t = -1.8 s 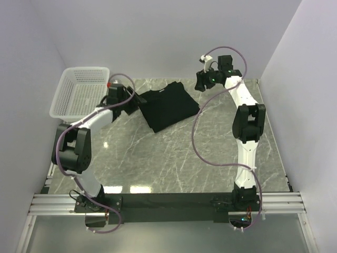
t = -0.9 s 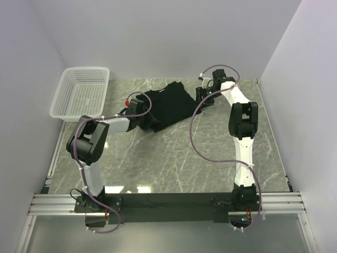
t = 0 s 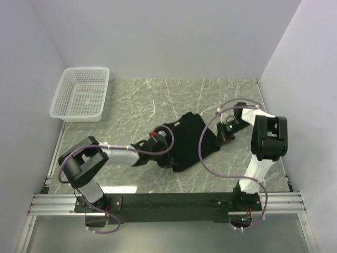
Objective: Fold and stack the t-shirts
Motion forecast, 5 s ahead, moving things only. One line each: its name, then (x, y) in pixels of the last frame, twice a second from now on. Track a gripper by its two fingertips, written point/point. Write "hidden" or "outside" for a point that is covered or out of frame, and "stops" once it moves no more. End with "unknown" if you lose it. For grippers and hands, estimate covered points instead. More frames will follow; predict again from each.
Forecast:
black t-shirt: (187, 141) (189, 155) (189, 155) (189, 155) (189, 155) (189, 155) (189, 155) (186, 150) (183, 145) (175, 130) (173, 131)
robot's left gripper: (178, 163)/(178, 163) (166, 170)/(176, 165) (144, 158)/(155, 152) (150, 154)/(159, 149) (152, 156)/(159, 153) (157, 151)/(158, 151) (157, 151)/(157, 151) (153, 146)/(154, 146) (150, 138)/(151, 138) (145, 121)/(145, 121) (143, 121)/(143, 121)
robot's right gripper: (215, 147)/(215, 147) (222, 137)/(228, 133) (204, 127)/(206, 122) (199, 128)/(202, 123) (199, 128)/(201, 124) (199, 128)/(200, 126) (198, 128)/(198, 128) (202, 118)/(202, 118) (194, 112)/(194, 112) (191, 98)/(191, 98) (184, 104)/(184, 104)

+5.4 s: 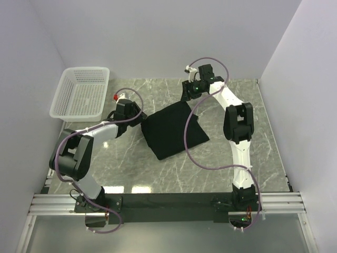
robot's left gripper: (141, 119)/(147, 116) (138, 114)/(144, 111) (155, 120)/(156, 119) (151, 121)/(152, 120) (147, 121)/(150, 118) (147, 107)/(152, 105) (167, 149)/(172, 147) (165, 157)/(169, 154) (157, 149)/(163, 147) (124, 141)/(134, 134) (122, 141)/(139, 136)
robot's right gripper: (181, 101)/(187, 99) (194, 104)/(196, 103) (177, 106)/(177, 106) (181, 104)/(181, 104) (186, 104)/(186, 104) (195, 97)/(195, 97) (196, 134)/(196, 134) (197, 134)/(197, 134) (199, 132)/(199, 132) (210, 125)/(212, 123) (218, 124)/(228, 118)

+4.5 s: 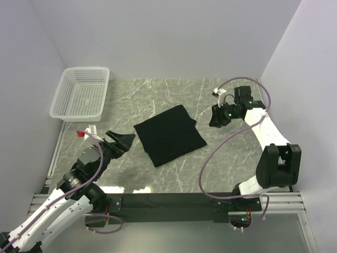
black t-shirt: (170, 135) (170, 135) (170, 135) (170, 135) (170, 135) (170, 135) (170, 135) (170, 135) (180, 131) (210, 117) (236, 105)
robot's left gripper: (124, 141)/(134, 134) (122, 141)/(139, 136) (122, 139)/(139, 134) (122, 137)/(138, 131) (123, 139)/(139, 133) (124, 141)/(139, 134) (123, 142)/(137, 135) (121, 144)/(136, 137) (120, 144)/(134, 137) (119, 147)/(134, 139) (120, 147)/(135, 140)
robot's right gripper: (210, 125)/(212, 123) (218, 124)/(228, 118) (225, 121)/(240, 118) (228, 120)/(245, 119) (219, 126)/(233, 121) (196, 131)/(206, 129) (187, 118)/(196, 115) (182, 127)/(190, 124) (187, 127)/(187, 127) (231, 111)/(231, 111) (253, 100)/(253, 100)

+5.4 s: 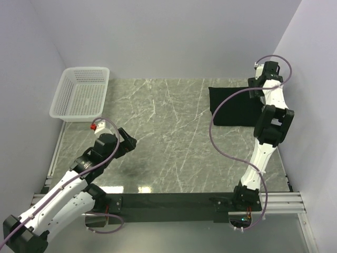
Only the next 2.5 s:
robot's left gripper: (120, 148)/(135, 140) (117, 136)/(133, 129) (115, 132)/(132, 127) stops
robot's right gripper: (253, 97)/(265, 96) (240, 107)/(252, 105) (242, 120)/(258, 120) (247, 122)/(264, 126) (249, 122)/(266, 126) (249, 124)/(265, 128)

